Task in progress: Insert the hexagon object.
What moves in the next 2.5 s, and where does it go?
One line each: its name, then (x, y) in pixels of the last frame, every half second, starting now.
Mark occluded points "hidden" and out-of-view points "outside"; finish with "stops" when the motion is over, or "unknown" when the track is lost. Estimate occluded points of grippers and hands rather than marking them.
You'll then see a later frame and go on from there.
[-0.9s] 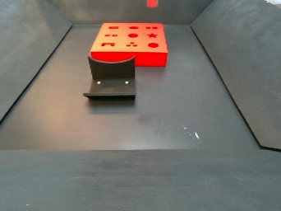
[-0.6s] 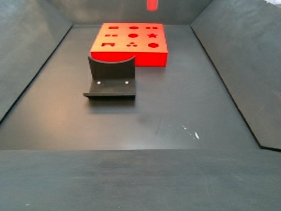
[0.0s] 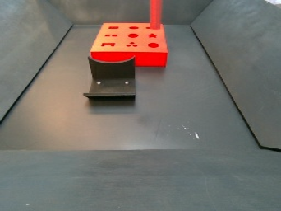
red hexagon peg: (156, 14) (155, 20) (155, 20) (155, 22) (156, 23) (156, 24)

